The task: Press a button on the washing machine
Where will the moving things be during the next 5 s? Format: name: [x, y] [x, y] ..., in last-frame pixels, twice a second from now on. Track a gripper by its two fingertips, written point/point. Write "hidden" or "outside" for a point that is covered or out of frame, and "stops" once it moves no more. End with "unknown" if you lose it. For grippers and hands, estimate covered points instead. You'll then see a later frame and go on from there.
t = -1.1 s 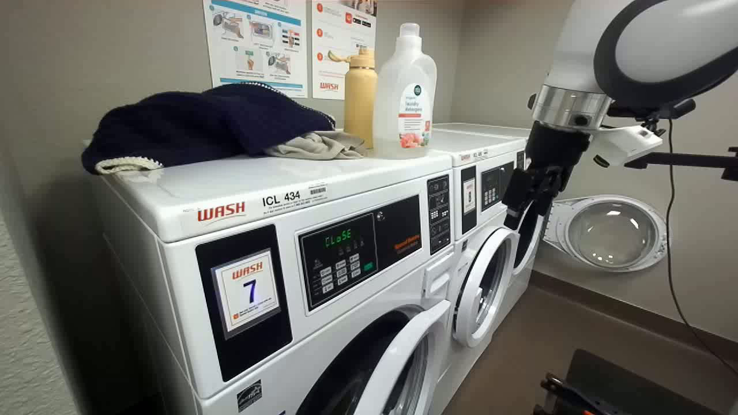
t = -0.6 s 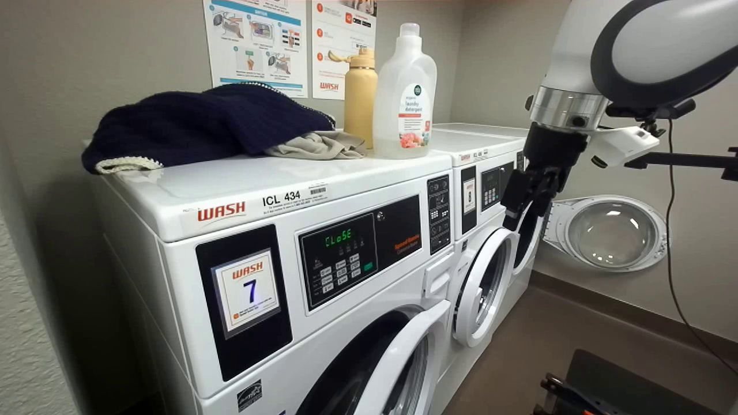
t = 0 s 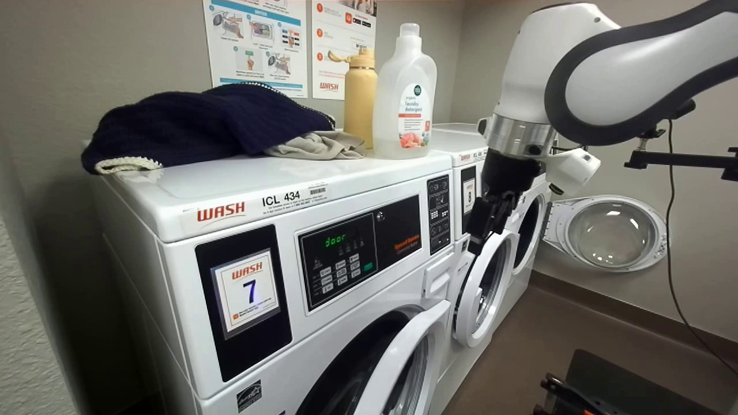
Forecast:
gripper: [494, 231]/[474, 251] [458, 265]/[452, 286] [442, 296]/[442, 298] [437, 296]/[437, 296] [402, 276]/[402, 276] [369, 275]/[370, 276] [364, 281]/[364, 281] [366, 278]/[366, 279] [369, 286]/[369, 286] [369, 298]/[370, 299] [353, 289]/[353, 289]

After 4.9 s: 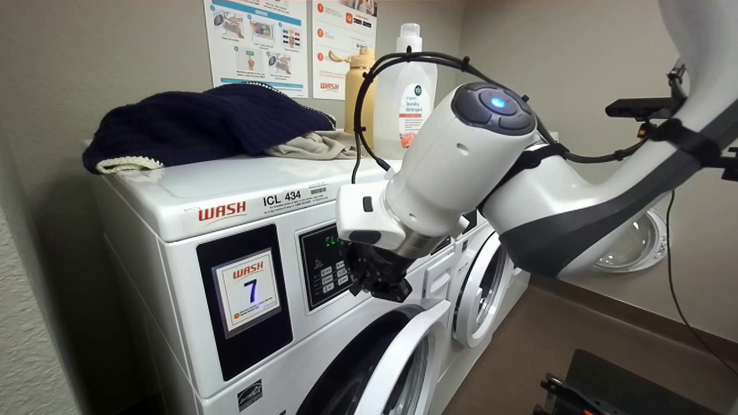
gripper: [355, 289]/[355, 289] [344, 295]/[344, 295] [344, 295]/[345, 296] [345, 299]/[345, 299] [334, 294]/[334, 294] [330, 295]/[331, 296] [330, 296]/[331, 296] [322, 299]/[323, 299] [295, 325]/[295, 326] [284, 365]/[284, 365] [281, 380]/[281, 380]

